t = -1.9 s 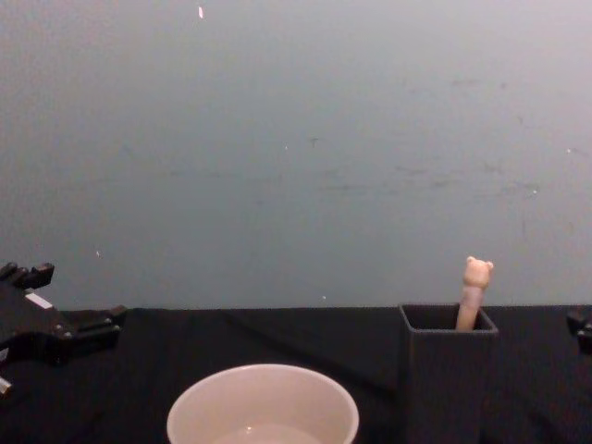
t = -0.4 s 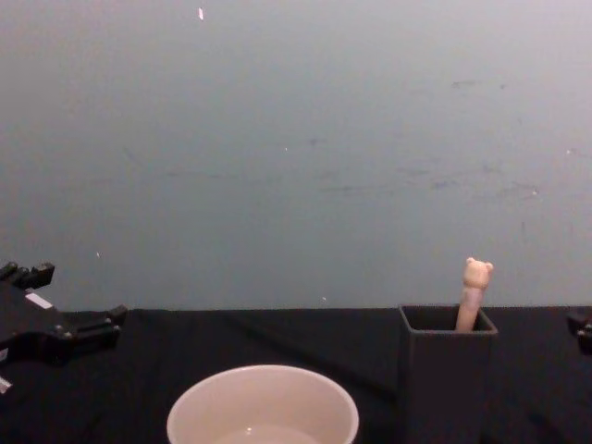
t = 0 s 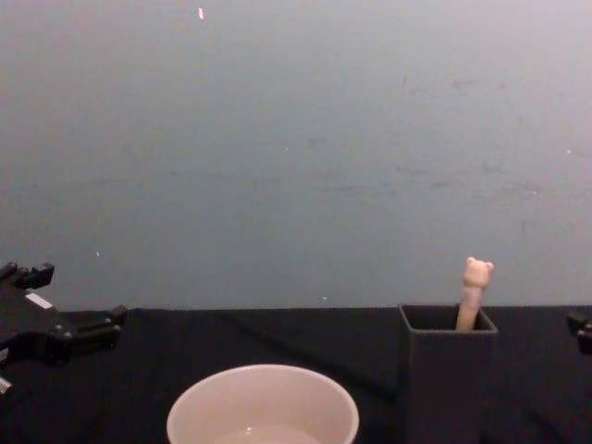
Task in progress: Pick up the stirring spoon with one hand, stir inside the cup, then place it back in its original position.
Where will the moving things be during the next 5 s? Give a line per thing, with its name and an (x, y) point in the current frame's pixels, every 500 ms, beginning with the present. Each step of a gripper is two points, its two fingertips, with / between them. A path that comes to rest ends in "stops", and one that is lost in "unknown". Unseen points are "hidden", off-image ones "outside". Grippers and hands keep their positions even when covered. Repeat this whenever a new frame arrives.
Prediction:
metal spoon with bear-shaped handle: (457, 356) (457, 356) (457, 356) (457, 356) (457, 356) (457, 356) (457, 356) (457, 341) (457, 322) (457, 303) (458, 203)
robot's right gripper: (578, 322)/outside (578, 322)/outside (560, 295)/outside (501, 308)/(552, 283) (447, 289)/(498, 271) (437, 285)/(488, 268) (440, 283)/(484, 269) (453, 279)/(473, 272) (458, 277)/(470, 273) (456, 234)/(468, 229) (476, 107)/(489, 103)

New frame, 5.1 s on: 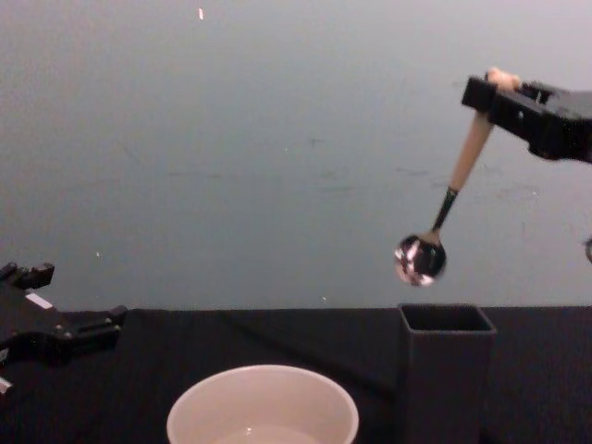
metal spoon with bear-shaped handle: (458, 179) (364, 208) (290, 292) (267, 341) (283, 348) (298, 355) (296, 388) (252, 376) (272, 353) (308, 357) (291, 388)
robot's right gripper: (473, 90)/(486, 86) (372, 120)/(385, 115) (290, 207)/(302, 197) (258, 265)/(270, 252) (252, 285)/(264, 272) (284, 283)/(296, 270) (286, 309)/(298, 294) (240, 298)/(254, 284) (261, 278)/(274, 266) (295, 281)/(308, 270) (278, 315)/(291, 300)

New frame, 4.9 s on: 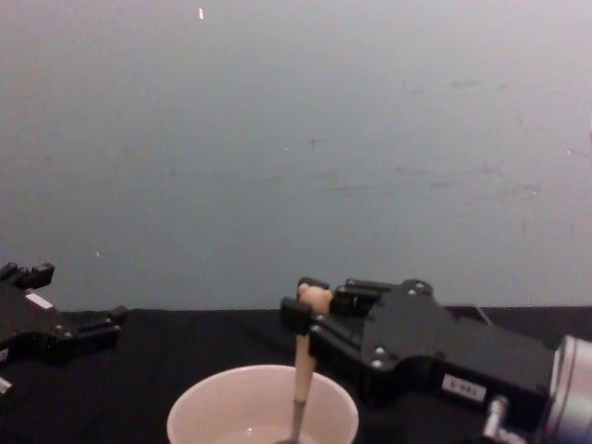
metal spoon with bear-shaped handle: (301, 388) (253, 384) (277, 373) (300, 362) (293, 397) (255, 391) (265, 361) (283, 364) (299, 376) (284, 391) (273, 366)
robot's right gripper: (289, 309)/(302, 295) (241, 307)/(255, 293) (263, 284)/(277, 273) (286, 284)/(300, 272) (289, 318)/(302, 304) (236, 316)/(251, 302) (252, 279)/(266, 267) (269, 281)/(283, 270) (306, 284)/(319, 273) (276, 309)/(290, 296) (237, 285)/(252, 273)

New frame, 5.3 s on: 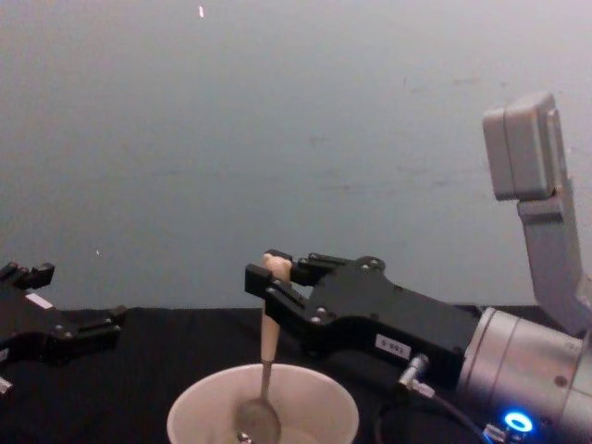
metal spoon with bear-shaped handle: (266, 352) (295, 296) (324, 241) (392, 215) (470, 197) (469, 247) (458, 307) (453, 330) (449, 353) (448, 358) (450, 359)
robot's right gripper: (255, 275)/(269, 265) (269, 268)/(284, 258) (313, 169)/(327, 161) (415, 83)/(429, 77) (473, 109)/(486, 102) (470, 154)/(483, 148) (457, 223)/(471, 219) (446, 264)/(460, 260) (443, 282)/(457, 278) (443, 281)/(457, 277) (426, 285)/(466, 273)

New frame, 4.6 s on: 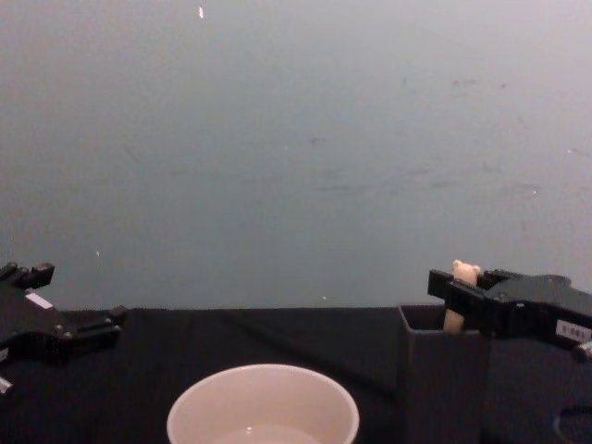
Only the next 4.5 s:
robot's right gripper: (441, 282)/(457, 278) (423, 286)/(469, 273) (420, 263)/(481, 247) (506, 189)/(579, 179) (502, 306)/(572, 286) (496, 323)/(565, 302) stops

